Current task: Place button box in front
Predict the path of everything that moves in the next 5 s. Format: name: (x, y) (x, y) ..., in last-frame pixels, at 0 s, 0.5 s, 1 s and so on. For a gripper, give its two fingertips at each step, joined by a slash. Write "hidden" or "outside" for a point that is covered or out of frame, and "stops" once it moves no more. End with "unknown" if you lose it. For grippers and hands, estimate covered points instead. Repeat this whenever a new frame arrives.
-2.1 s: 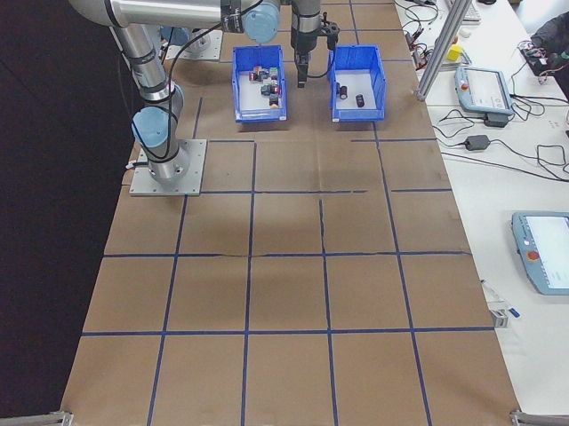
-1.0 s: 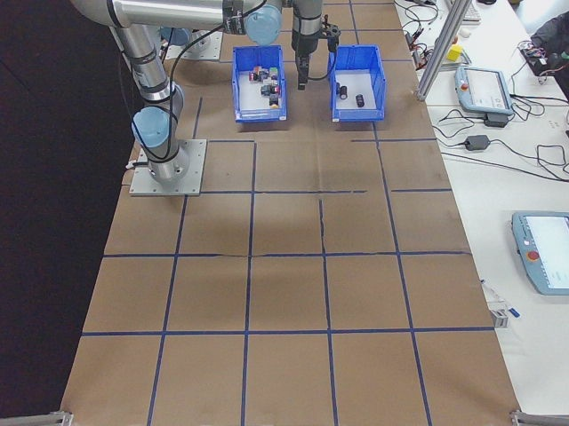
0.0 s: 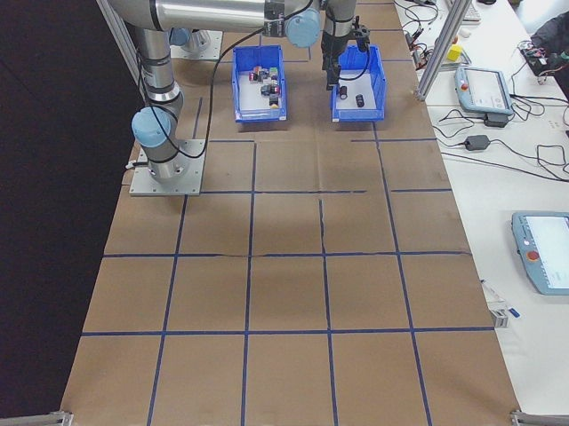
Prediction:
blue bin with colored buttons: (260, 83) (260, 83) (260, 83) (260, 83) (260, 83) (260, 83) (260, 83) (260, 83) (262, 81) (281, 65) (311, 62)
blue bin with black cylinders: (357, 83) (357, 83) (357, 83) (357, 83) (357, 83) (357, 83) (358, 82) (361, 79) (377, 81) (386, 106) (375, 126)
robot's left gripper: outside outside/(294, 4) (256, 22)/(277, 31) (241, 51)/(263, 55) (227, 60)/(248, 63) (224, 64)/(245, 67) (231, 78)/(244, 79) (237, 81)/(237, 81) (241, 75)/(241, 75) (262, 56)/(262, 56) (297, 51)/(297, 51)
robot's right gripper: (329, 69)/(334, 87) (331, 62)/(346, 77) (324, 55)/(346, 61) (320, 54)/(343, 54) (318, 62)/(339, 62) (324, 74)/(334, 74) (331, 76)/(332, 76) (342, 67)/(343, 67) (355, 73)/(356, 73) (362, 102)/(363, 101) (347, 119)/(349, 119)

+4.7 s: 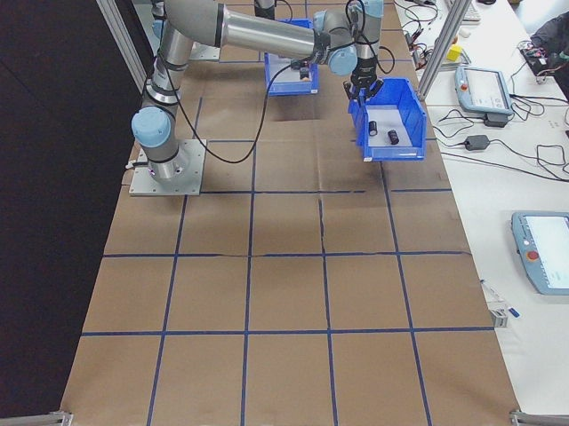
blue bin with colored buttons: (291, 57) (323, 65) (353, 73) (355, 77) stops
blue bin with black cylinders: (389, 119) (366, 130) (344, 141) (335, 143) (326, 143) (317, 142) (308, 141) (302, 139) (295, 123) (288, 112) (282, 102)
robot's left gripper: (275, 50)/(275, 50) (310, 55)/(310, 55) (327, 69)/(328, 69) (329, 74)/(330, 74) (331, 76)/(332, 76) (330, 75)/(335, 74) (321, 71)/(342, 69) (319, 65)/(340, 64) (313, 23)/(333, 28) outside outside
robot's right gripper: (358, 111)/(360, 111) (339, 122)/(340, 122) (315, 127)/(316, 127) (304, 130)/(306, 130) (296, 129)/(297, 129) (288, 128)/(290, 128) (278, 127)/(279, 127) (276, 125)/(277, 125) (271, 111)/(273, 111) (260, 93)/(262, 93) (253, 84)/(254, 84)

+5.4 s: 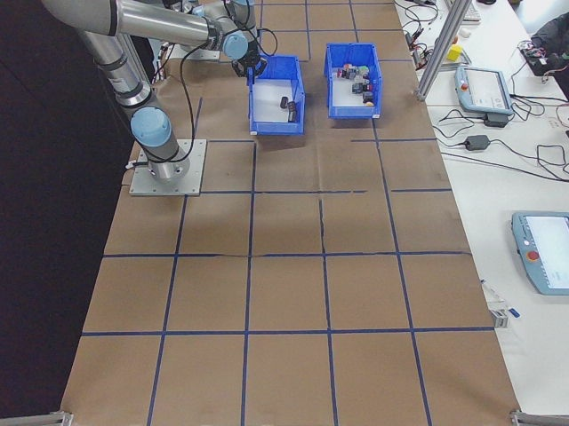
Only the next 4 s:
robot's right gripper: (252, 85)/(254, 85) (241, 88)/(258, 88) (240, 84)/(262, 84) (249, 71)/(272, 72) (269, 75)/(289, 82) (282, 83)/(294, 97) (287, 68)/(290, 86) stops

